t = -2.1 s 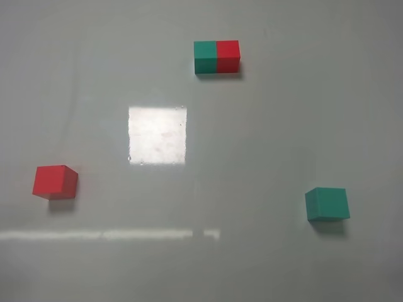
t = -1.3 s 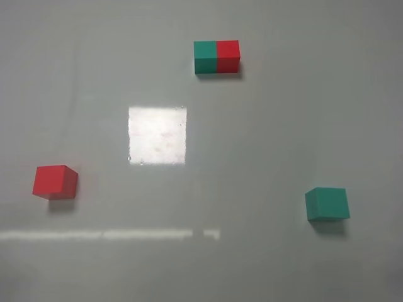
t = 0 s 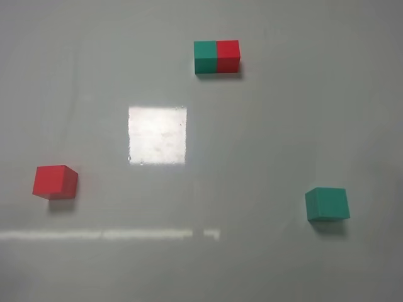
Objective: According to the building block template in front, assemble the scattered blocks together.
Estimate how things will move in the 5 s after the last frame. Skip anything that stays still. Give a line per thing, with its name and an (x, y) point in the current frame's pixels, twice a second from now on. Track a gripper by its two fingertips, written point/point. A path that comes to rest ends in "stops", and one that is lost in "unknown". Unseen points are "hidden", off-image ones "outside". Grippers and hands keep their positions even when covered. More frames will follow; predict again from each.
green cube: (327, 204) (327, 204) (327, 204) (327, 204) (327, 204) (328, 206) (329, 153) (236, 162) (186, 131) (168, 143) (157, 151)
right gripper: outside (395, 177)/(385, 250) (348, 174)/(347, 240) (329, 177)/(329, 240) (315, 186)/(317, 238) (318, 188)/(317, 225) (322, 131)/(315, 174) (234, 146)/(232, 184) (186, 117)/(184, 153) (169, 129)/(166, 161) (158, 138)/(156, 168)

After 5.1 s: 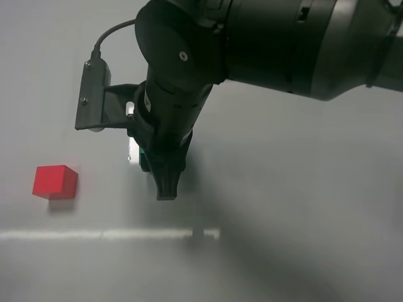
right gripper: (156, 140)/(154, 169) (154, 140)/(152, 178) (155, 119)/(154, 165) (194, 80)/(194, 119) (288, 47)/(285, 81) (366, 29)/(359, 62) outside outside outside outside outside

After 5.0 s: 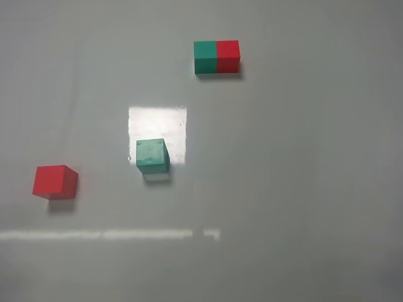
red cube: (55, 182) (55, 182) (55, 182) (55, 182) (55, 182) (55, 182) (55, 182) (55, 182) (55, 182) (51, 175) (44, 164)
left gripper: outside outside outside outside (14, 120)/(7, 181) (38, 150)/(19, 211) (35, 152)/(15, 212) (48, 156)/(32, 212) (61, 159)/(49, 212) (62, 156)/(51, 202) (54, 147)/(44, 185)

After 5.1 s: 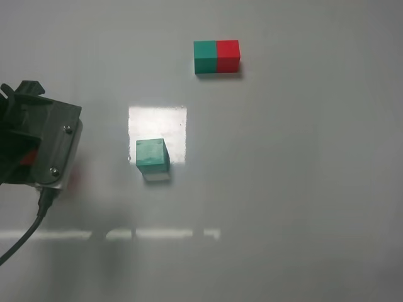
green cube: (153, 156) (153, 156) (153, 156) (153, 156) (150, 157) (144, 158) (140, 159) (132, 161) stops
red cube: (43, 162) (115, 115) (160, 120) (185, 141) (175, 145) (170, 146) (166, 149) (159, 162) stops
left gripper: (52, 146)/(43, 182) (121, 100)/(115, 136) (163, 106)/(159, 141) (186, 127)/(184, 161) (176, 132)/(174, 165) (172, 134)/(169, 167) (168, 136)/(166, 169) (162, 148)/(158, 180) (160, 144)/(152, 185) (160, 139)/(150, 183) (152, 124)/(148, 171)

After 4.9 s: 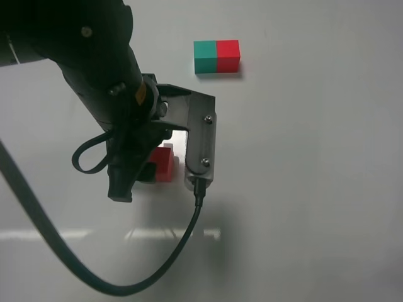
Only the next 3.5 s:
left gripper: (159, 136)/(150, 182) (130, 89)/(138, 136) (62, 54)/(66, 87) outside outside outside outside outside

